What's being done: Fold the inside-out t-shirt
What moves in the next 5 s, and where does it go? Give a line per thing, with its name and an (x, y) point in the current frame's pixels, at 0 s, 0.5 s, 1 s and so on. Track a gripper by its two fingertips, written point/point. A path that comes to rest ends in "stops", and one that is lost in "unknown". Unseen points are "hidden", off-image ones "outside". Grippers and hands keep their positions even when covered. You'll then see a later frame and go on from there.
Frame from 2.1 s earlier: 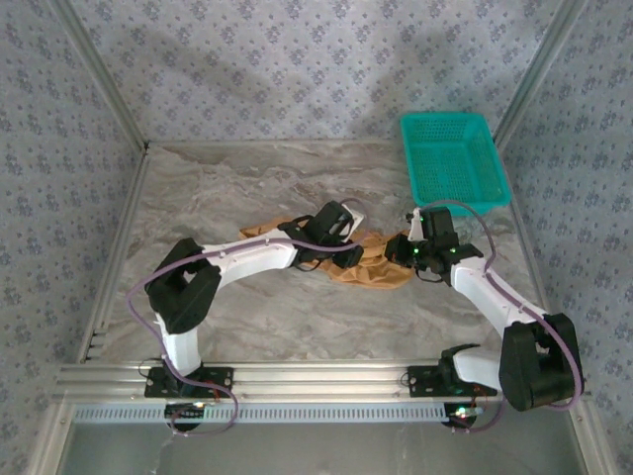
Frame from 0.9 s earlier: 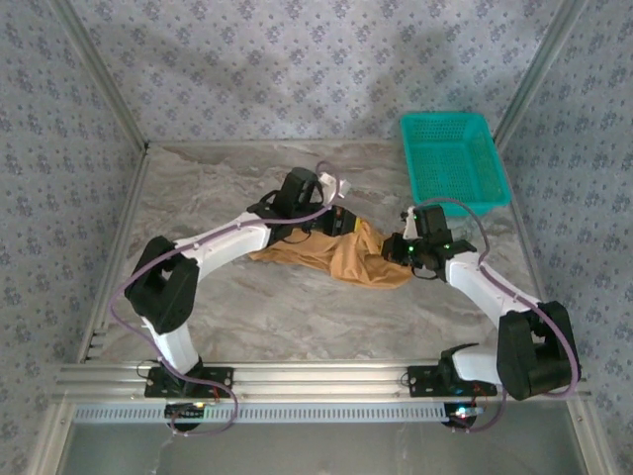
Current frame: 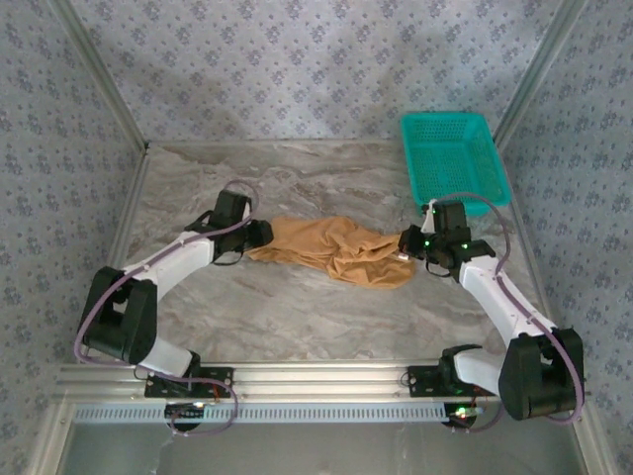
orange t-shirt: (334, 250) (336, 248) (339, 241) (337, 241) (335, 241) (333, 241) (323, 219) (313, 197) (307, 195) (304, 206) (302, 229)
robot's left gripper: (259, 238)/(269, 234) (247, 259)/(258, 254) (239, 216)/(239, 216) (235, 238)/(235, 238) (230, 238)/(247, 232) (277, 222)/(294, 223) (271, 216)/(271, 216) (209, 148)/(209, 148) (185, 127)/(185, 127) (184, 136)/(184, 136) (204, 245)/(204, 245)
robot's right gripper: (401, 241)/(401, 241) (404, 239)/(404, 239) (419, 219)/(419, 219) (441, 215)/(441, 215) (437, 216)/(437, 216) (433, 219)/(433, 219) (430, 219)/(430, 219) (448, 186)/(448, 186) (466, 160)/(466, 160) (434, 143)/(434, 143) (404, 262)/(404, 262)

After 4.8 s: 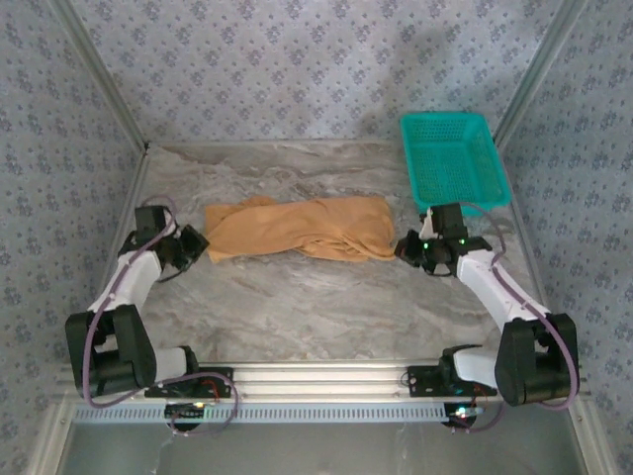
robot's left gripper: (206, 245)/(206, 244) (210, 242)/(210, 242) (214, 243)/(214, 242) (210, 243)/(210, 243) (211, 243)/(211, 243) (211, 243)/(211, 243) (223, 244)/(223, 244) (229, 246)/(229, 246) (229, 245)/(229, 245) (229, 245)/(229, 245) (209, 216)/(209, 216)
robot's right gripper: (396, 251)/(396, 251) (404, 252)/(416, 258) (370, 252)/(384, 254) (374, 244)/(375, 244) (368, 250)/(378, 250) (376, 241)/(376, 241) (380, 218)/(380, 218) (380, 228)/(390, 230) (369, 239)/(378, 242) (370, 236)/(371, 236) (383, 187)/(383, 187)

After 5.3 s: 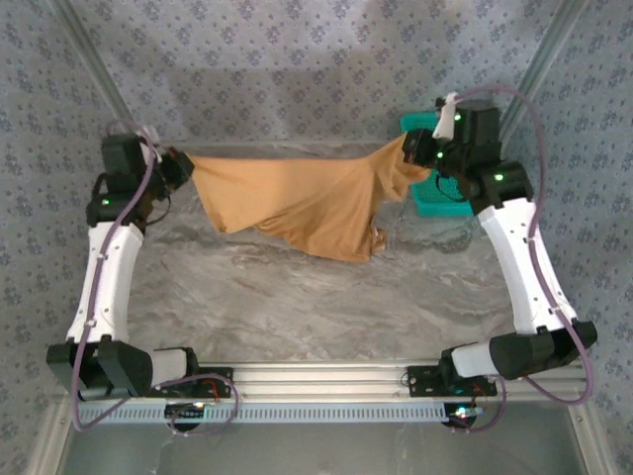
orange t-shirt: (309, 196) (300, 168) (298, 235) (311, 260) (311, 260) (303, 243) (298, 240) stops
robot's left gripper: (188, 162)/(188, 162) (123, 117)/(123, 117) (161, 131)/(161, 131) (193, 190)/(209, 181) (212, 280)/(229, 270) (238, 286)/(238, 286) (194, 246)/(194, 246) (200, 241)/(210, 234) (286, 242)/(302, 242) (333, 254)/(350, 266) (336, 253)/(336, 253)
robot's right gripper: (407, 140)/(407, 140) (479, 111)/(479, 111) (433, 112)/(433, 112) (379, 164)/(393, 171) (388, 272)/(405, 277) (383, 280)/(383, 280) (392, 259)/(392, 259) (369, 222)/(382, 226) (369, 250)/(381, 253) (381, 251)/(394, 256) (371, 253)/(377, 255)

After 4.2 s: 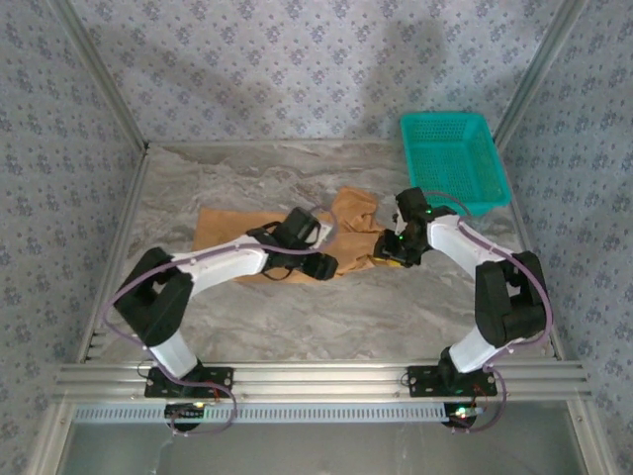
robot's left gripper: (314, 260)/(332, 268) (338, 259)/(345, 265) (332, 236)/(332, 236) (323, 221)/(323, 221) (314, 223)/(314, 223) (298, 236)/(311, 237) (296, 261)/(309, 260) (274, 266)/(285, 264) (316, 253)/(328, 253) (325, 258)/(325, 258) (312, 247)/(312, 247)
robot's right gripper: (377, 257)/(390, 262) (383, 250)/(395, 255) (354, 255)/(365, 259) (343, 254)/(343, 254) (349, 280)/(352, 281) (342, 260)/(352, 261) (338, 250)/(338, 250) (353, 234)/(353, 234) (353, 252)/(353, 252) (358, 250)/(358, 250) (380, 265)/(380, 265)

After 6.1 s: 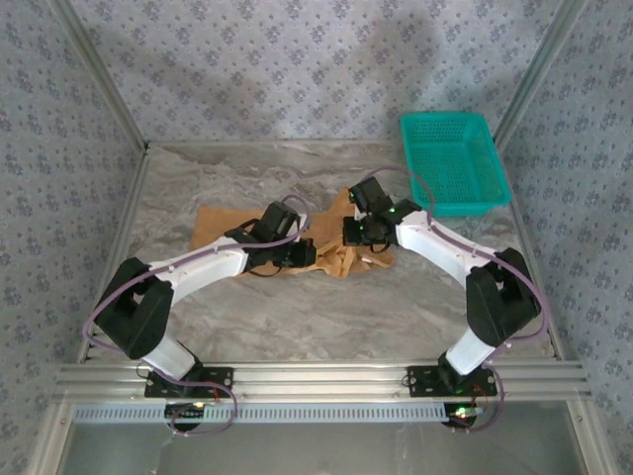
robot's left gripper: (314, 257)/(314, 257) (315, 263)/(316, 263) (315, 263)/(322, 262) (317, 264)/(317, 264) (315, 257)/(315, 257) (316, 260)/(316, 260) (315, 259)/(315, 259) (307, 263)/(307, 263) (313, 264)/(326, 263) (329, 265)/(341, 259) (336, 259)/(336, 259)
robot's right gripper: (351, 236)/(351, 236) (348, 236)/(351, 236) (340, 250)/(346, 250) (337, 254)/(338, 254) (342, 272)/(342, 272) (338, 277)/(351, 276) (333, 266)/(342, 264) (348, 244)/(348, 244) (346, 247)/(346, 247) (346, 250)/(346, 250) (349, 251)/(349, 251)

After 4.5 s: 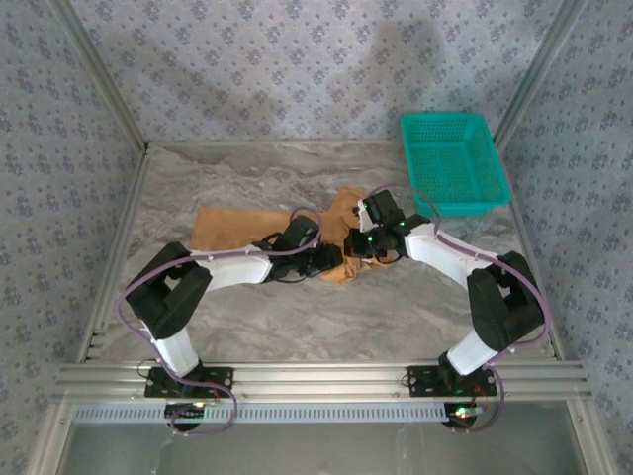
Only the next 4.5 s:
robot's left gripper: (329, 265)/(341, 260) (336, 259)/(336, 259) (325, 249)/(325, 249) (322, 264)/(336, 261) (329, 270)/(340, 269) (332, 248)/(332, 248) (326, 270)/(326, 270) (338, 278)/(338, 278) (336, 275)/(336, 275) (339, 237)/(339, 237)
robot's right gripper: (346, 250)/(346, 250) (349, 251)/(349, 251) (357, 241)/(357, 241) (354, 239)/(354, 239) (353, 237)/(353, 237) (367, 244)/(367, 244) (363, 254)/(364, 255) (357, 261)/(358, 262) (347, 265)/(347, 265) (356, 228)/(356, 228)

